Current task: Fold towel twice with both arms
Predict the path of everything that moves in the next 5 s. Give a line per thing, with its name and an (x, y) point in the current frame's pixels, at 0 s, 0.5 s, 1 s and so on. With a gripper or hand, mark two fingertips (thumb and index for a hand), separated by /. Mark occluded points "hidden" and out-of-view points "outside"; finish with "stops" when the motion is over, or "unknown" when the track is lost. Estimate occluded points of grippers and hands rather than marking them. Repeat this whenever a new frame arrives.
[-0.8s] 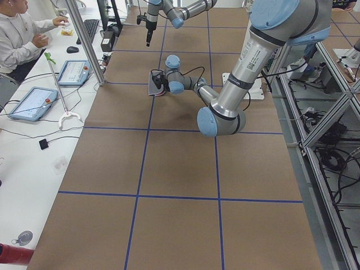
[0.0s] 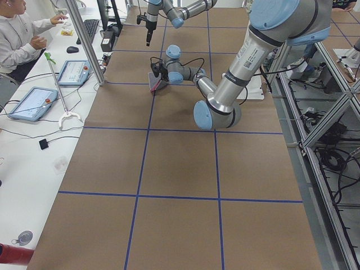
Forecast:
small yellow packet: (67, 32) (66, 33) (64, 34) (62, 35) (60, 36) (59, 36) (59, 36) (61, 36) (63, 35) stops
hand on the left: (44, 38)/(47, 40) (43, 37)/(46, 40) (45, 36)/(48, 39) (51, 36)/(54, 38) (56, 35)/(60, 37) (59, 35)/(62, 37) (59, 36)/(63, 38) (47, 28)/(49, 28) (24, 14)/(23, 12) (30, 25)/(33, 27) (32, 29)/(35, 31)
hand on the right: (63, 22)/(67, 18) (61, 27)/(65, 25) (60, 31)/(64, 29) outside outside outside outside outside (55, 32)/(58, 29) (28, 6)/(26, 1) (26, 7)/(24, 3)
robot's left gripper: (162, 77)/(162, 77) (162, 75)/(162, 75) (164, 84)/(164, 84) (167, 94)/(167, 94) (167, 88)/(167, 88) (165, 79)/(165, 78) (166, 73)/(166, 73) (167, 74)/(167, 73) (166, 72)/(166, 63) (160, 75)/(160, 64) (149, 96)/(153, 87)
robot's right gripper: (148, 48)/(150, 42) (147, 46)/(149, 41) (147, 46)/(149, 41) (147, 46)/(149, 41) (147, 46)/(149, 40) (147, 46)/(149, 40) (147, 45)/(149, 40) (147, 45)/(149, 40) (147, 45)/(149, 40) (146, 42)/(147, 36) (148, 31)/(148, 24)

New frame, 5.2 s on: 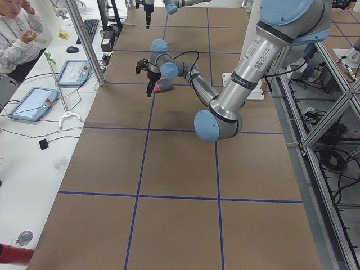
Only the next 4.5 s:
hand on the left: (33, 30)/(36, 33) (34, 32)/(37, 35) (35, 34)/(38, 37) (35, 35)/(39, 38) (35, 36)/(39, 39) (35, 36)/(39, 39) (36, 37)/(39, 40) (37, 38)/(40, 40) outside outside
hand on the right: (25, 7)/(23, 3) (26, 8)/(23, 4) (26, 8)/(24, 4) (26, 8)/(24, 4) (26, 8)/(24, 4) (26, 7)/(24, 4) (28, 10)/(25, 6) (34, 17)/(31, 13) (46, 29)/(47, 26) (55, 38)/(58, 35)
robot's left gripper: (143, 107)/(149, 97) (131, 142)/(141, 130) (141, 179)/(150, 162) (151, 195)/(159, 177) (155, 197)/(160, 177) (154, 191)/(157, 171) stops
robot's right gripper: (150, 26)/(149, 20) (159, 15)/(157, 9) (168, 9)/(167, 4) (170, 9)/(169, 3) stops

